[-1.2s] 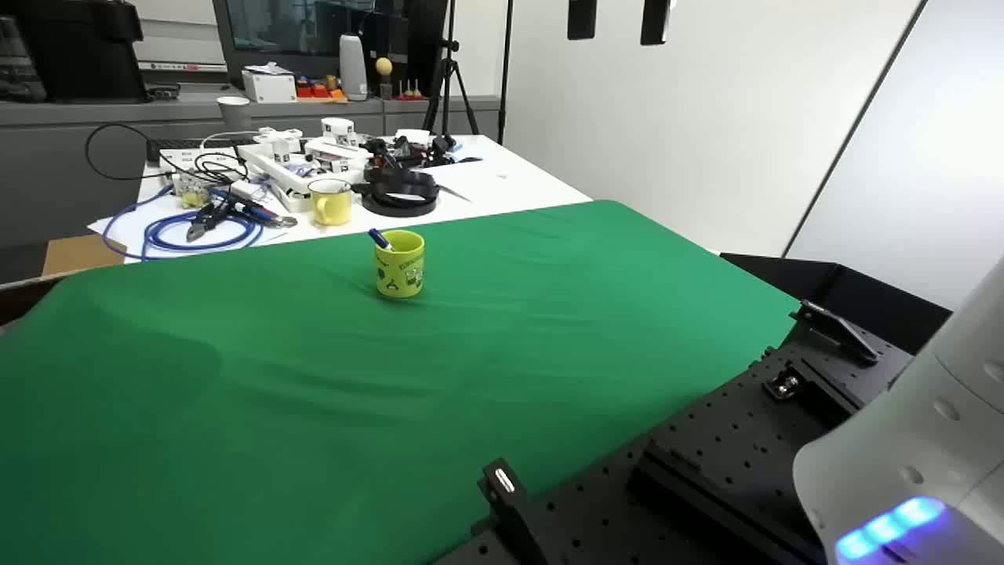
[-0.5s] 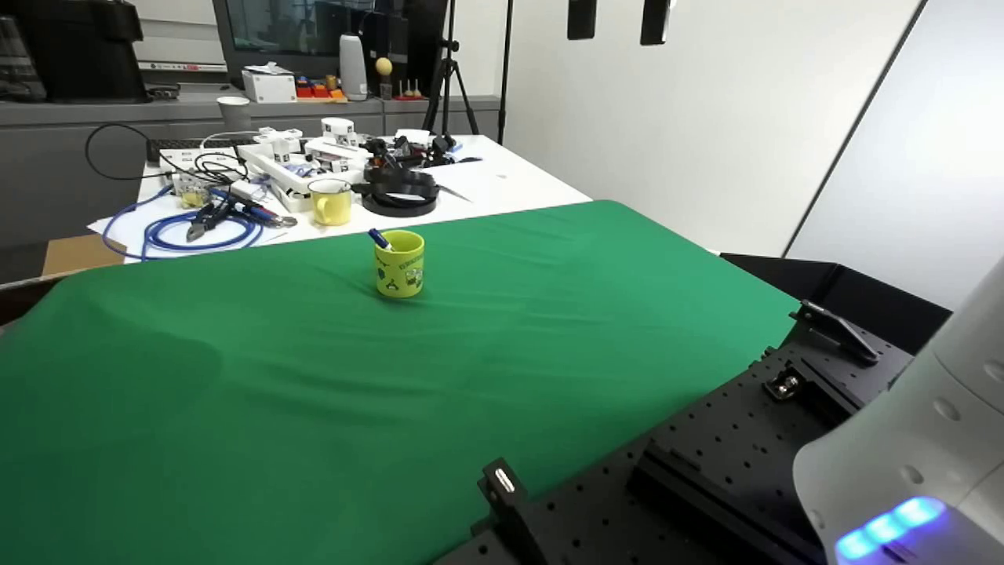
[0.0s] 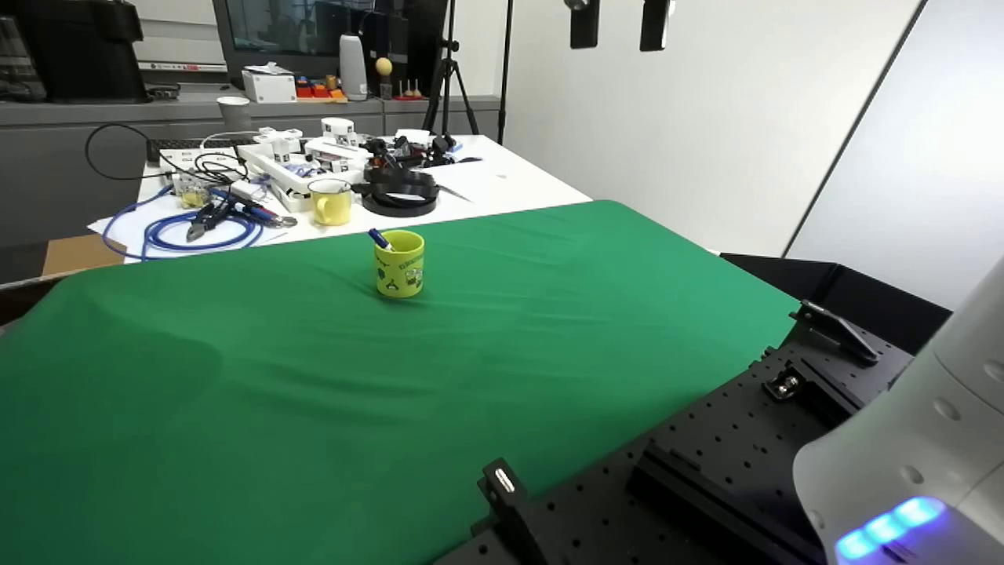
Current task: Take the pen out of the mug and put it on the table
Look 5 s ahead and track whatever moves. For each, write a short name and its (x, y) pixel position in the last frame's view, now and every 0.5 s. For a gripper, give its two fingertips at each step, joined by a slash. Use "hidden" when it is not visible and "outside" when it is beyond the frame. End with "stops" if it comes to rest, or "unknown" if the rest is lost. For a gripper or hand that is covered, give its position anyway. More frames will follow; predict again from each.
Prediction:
gripper: (646, 49)/(584, 47) (585, 64)/(548, 78) (486, 72)/(458, 89) (480, 73)/(452, 90) (451, 112)/(429, 134) (389, 174)/(369, 201) (367, 182)/(347, 209) (368, 185)/(348, 213) (381, 204)/(362, 233) (373, 211)/(355, 241) (374, 215)/(357, 245)

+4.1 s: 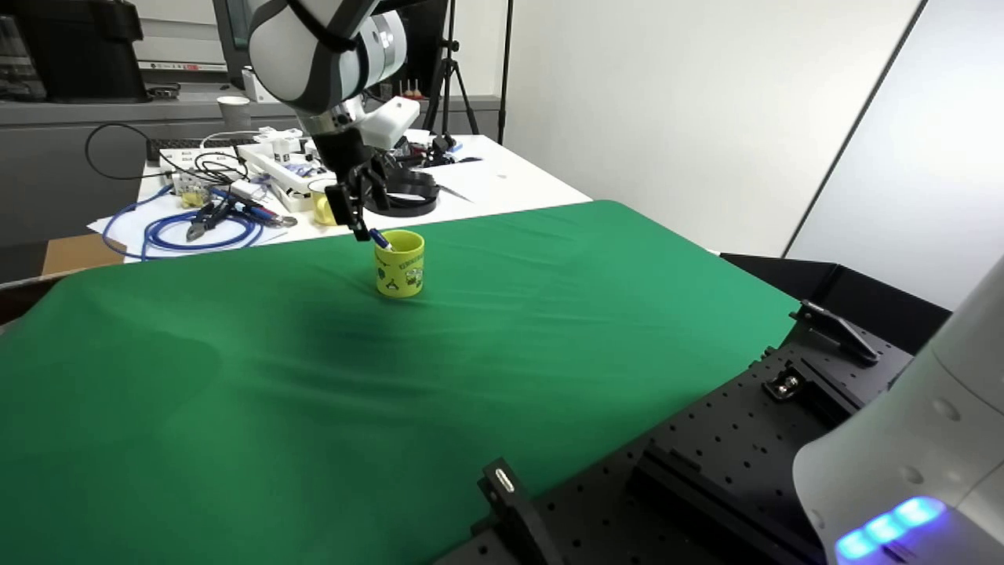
white marker pen with blue cap: (392, 259) (392, 259) (392, 259) (393, 259) (396, 244) (398, 227) (404, 213) (433, 223) (462, 259) (483, 310) (491, 341)
gripper: (382, 208)/(364, 237) (371, 211)/(353, 241) (376, 218)/(359, 247) (376, 233)/(368, 248) (373, 235)/(369, 242) (376, 217)/(372, 223) (383, 183)/(379, 189) (407, 177)/(404, 182) (437, 240)/(436, 245) (456, 311)/(456, 317) (457, 329)/(457, 336)

